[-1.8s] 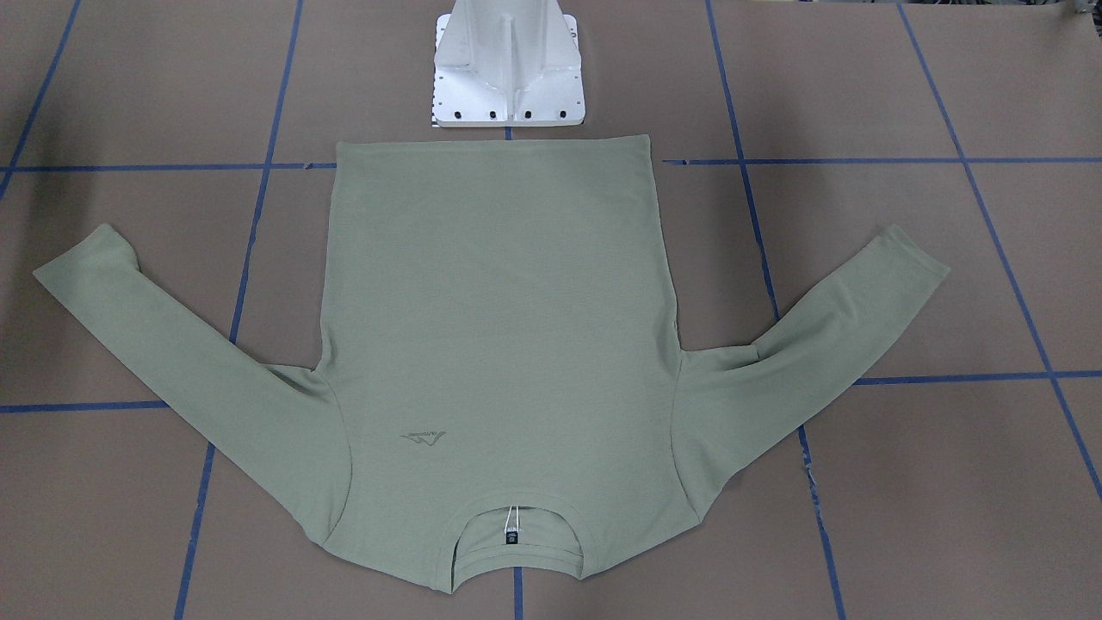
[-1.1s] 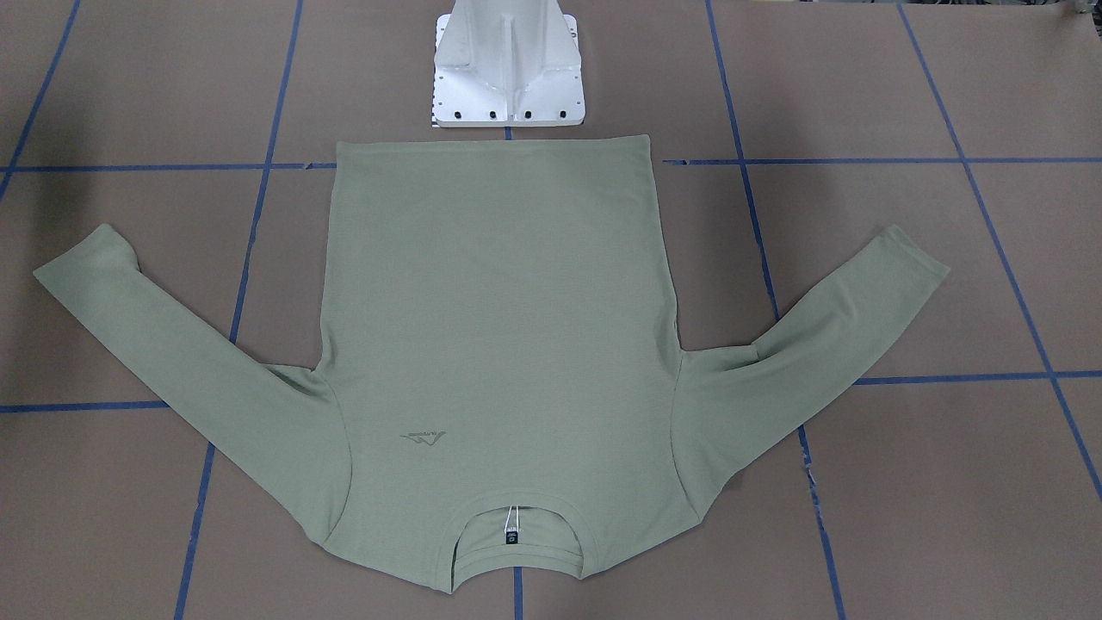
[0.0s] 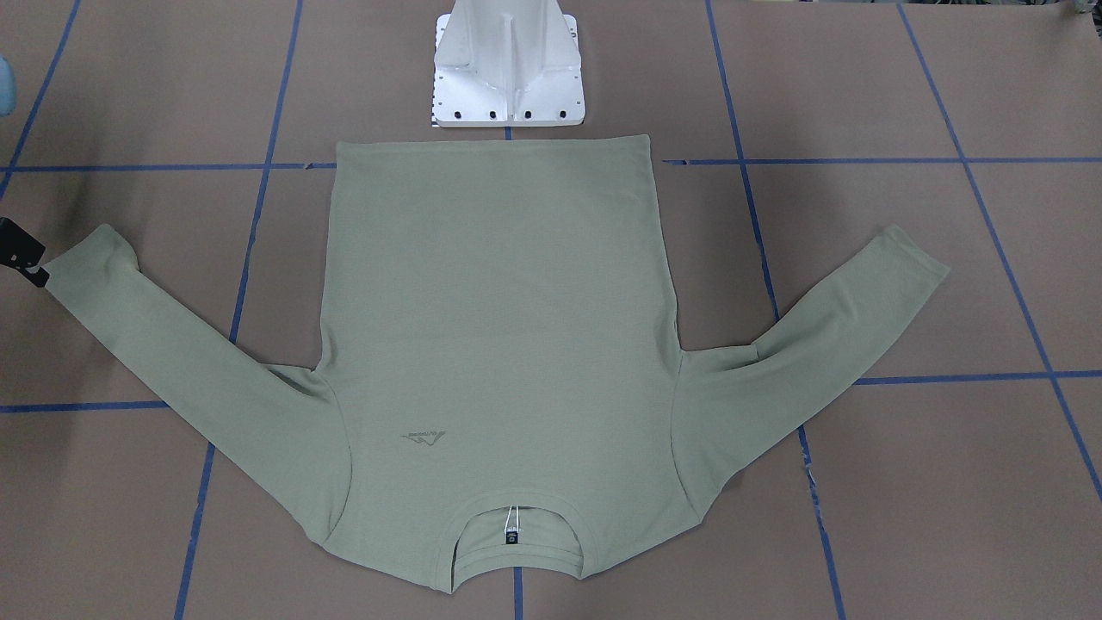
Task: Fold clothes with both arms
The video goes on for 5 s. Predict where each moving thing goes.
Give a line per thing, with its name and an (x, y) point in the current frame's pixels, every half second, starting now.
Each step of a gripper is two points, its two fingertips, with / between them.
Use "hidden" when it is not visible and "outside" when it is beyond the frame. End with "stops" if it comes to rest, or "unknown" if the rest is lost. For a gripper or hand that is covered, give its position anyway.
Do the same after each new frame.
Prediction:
green long-sleeve shirt: (499, 362) (499, 362) (499, 362) (499, 362) (500, 362) (502, 363) (505, 363) (514, 363) (526, 363) stops
robot's right gripper: (45, 284)/outside (52, 290)/(1, 292) (61, 278)/(19, 281) (66, 275)/(31, 277) (53, 269)/(51, 270) (64, 265)/(63, 265) (109, 257)/(107, 257) (201, 252)/(198, 252) (378, 308)/(375, 307) (541, 346)/(539, 346) (591, 355)/(589, 354)

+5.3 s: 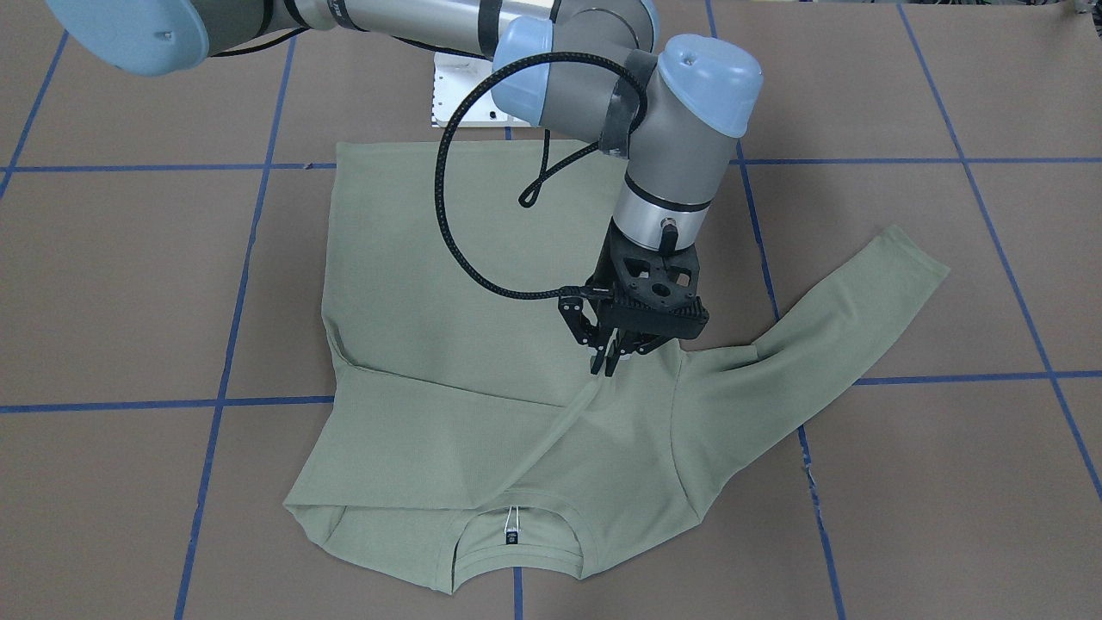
robot's left gripper: outside outside outside outside/(1083, 286) (1030, 276)/(977, 262) (983, 275)/(944, 268) (965, 275)/(934, 269) (949, 273)/(919, 267) (952, 273)/(923, 266) (946, 273)/(926, 268) (932, 270)/(931, 270)
robot's right gripper: (605, 372)/(595, 371) (648, 383)/(584, 375) (602, 416)/(516, 407) (424, 456)/(329, 457) (220, 433)/(124, 441) (171, 394)/(77, 402) (165, 390)/(71, 398) stops

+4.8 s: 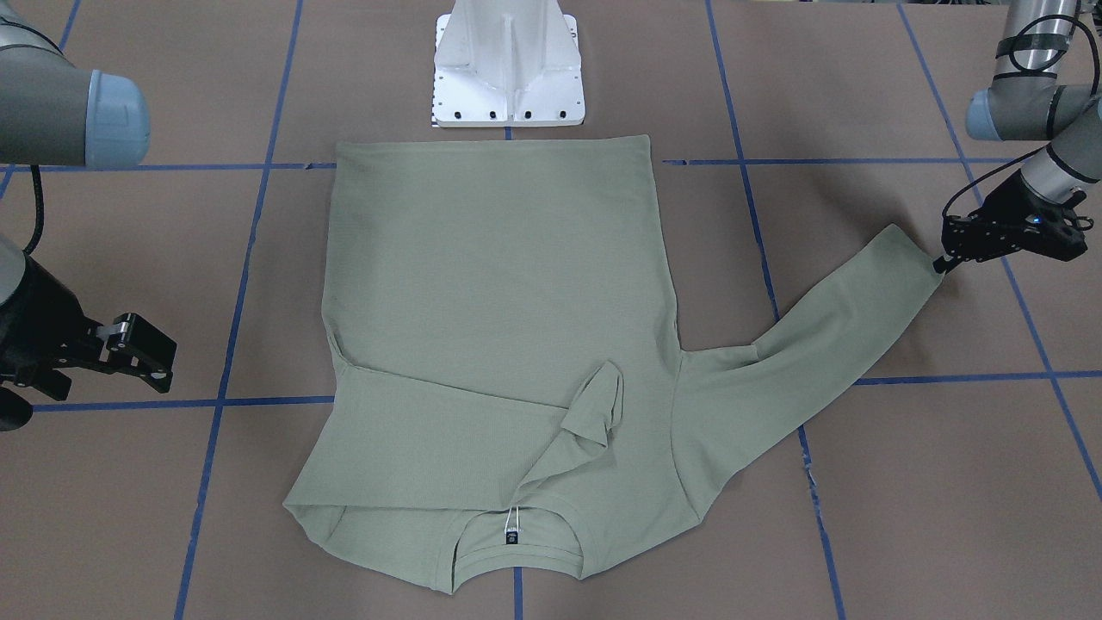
green long-sleeve shirt: (532, 363) (530, 364) (529, 365) (527, 365) (517, 364) (510, 363) stops
robot's left gripper: (939, 272)/(931, 270) (917, 259)/(916, 259) (897, 251)/(896, 251) (838, 279)/(837, 279) (745, 310)/(744, 309) (618, 371)/(617, 371) (446, 373)/(445, 372) (394, 361)/(393, 361) (368, 374)/(353, 375) (392, 374)/(314, 380) (466, 338)/(391, 332)
robot's right gripper: (165, 385)/(72, 392) (162, 385)/(68, 393) (157, 387)/(62, 394) (153, 387)/(59, 394) (153, 387)/(59, 394) (153, 387)/(59, 394) (153, 387)/(59, 394) (152, 387)/(58, 394) (155, 387)/(61, 393) (160, 385)/(66, 391) (237, 325)/(153, 329)

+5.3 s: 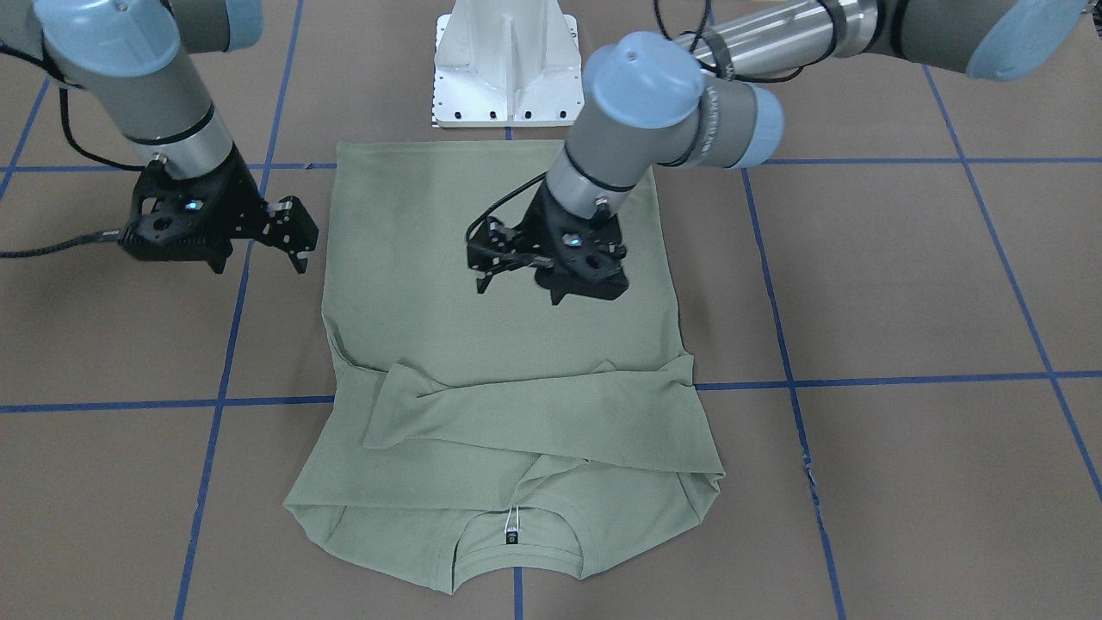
robot's left gripper: (550, 301)/(483, 290) (656, 233)/(600, 216) (673, 169)/(627, 153) (671, 152)/(632, 143) (660, 157)/(628, 153) (657, 154)/(626, 151) (654, 151)/(623, 148) (648, 149)/(619, 147) (646, 147)/(618, 144) (643, 146)/(620, 144) (632, 146)/(630, 146)
robot's right gripper: (304, 266)/(229, 267) (367, 184)/(310, 184) (393, 144)/(344, 144) (374, 139)/(329, 142) stops

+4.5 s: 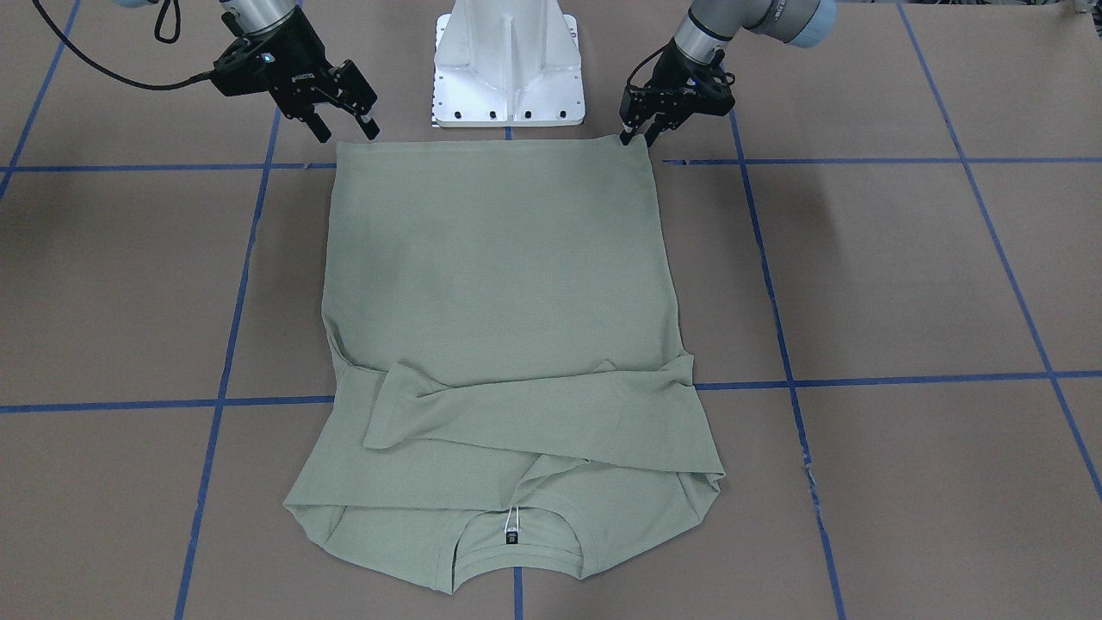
robot's left gripper: (644, 146)/(620, 144) (632, 146)/(630, 146) (628, 129)/(627, 129) (622, 110)/(621, 109) (622, 106)/(620, 106) stops
robot's right gripper: (374, 139)/(330, 142) (371, 141)/(326, 144) (346, 154)/(303, 151) (345, 155)/(311, 145) (352, 155)/(322, 146) (355, 156)/(326, 147) (362, 157)/(338, 150) (360, 157)/(337, 151) (357, 157)/(334, 150) (354, 157)/(342, 153) (344, 145)/(343, 145)

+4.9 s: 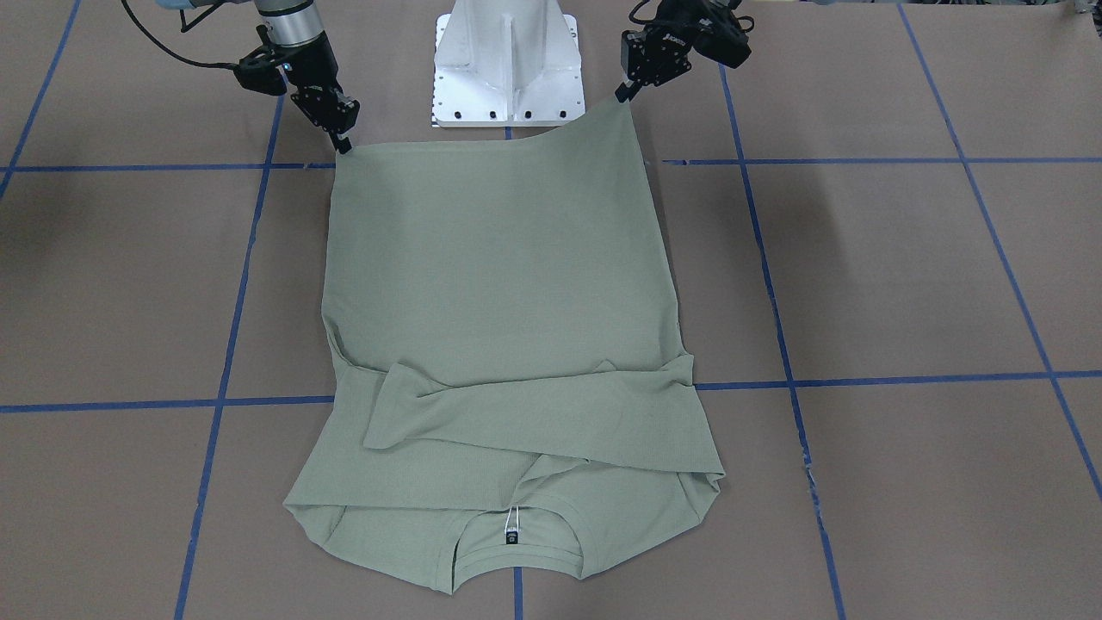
green long-sleeve shirt: (503, 356) (506, 343) (509, 329) (512, 324) (513, 343) (514, 362) (515, 371) stops
robot's left gripper: (619, 103)/(617, 102) (622, 32)/(620, 31) (625, 13)/(623, 12) (634, 120)/(632, 120) (681, 214)/(678, 214) (717, 332)/(714, 332) (720, 407)/(718, 407) (723, 436)/(721, 436) (724, 438)/(722, 437) (736, 438)/(711, 435) (760, 404)/(697, 391)
robot's right gripper: (346, 152)/(345, 152) (332, 91)/(330, 90) (337, 73)/(335, 73) (332, 146)/(329, 145) (335, 204)/(332, 203) (332, 315)/(329, 314) (339, 417)/(337, 417) (313, 457)/(310, 456) (303, 458)/(301, 458) (317, 461)/(291, 453) (327, 465)/(258, 451)

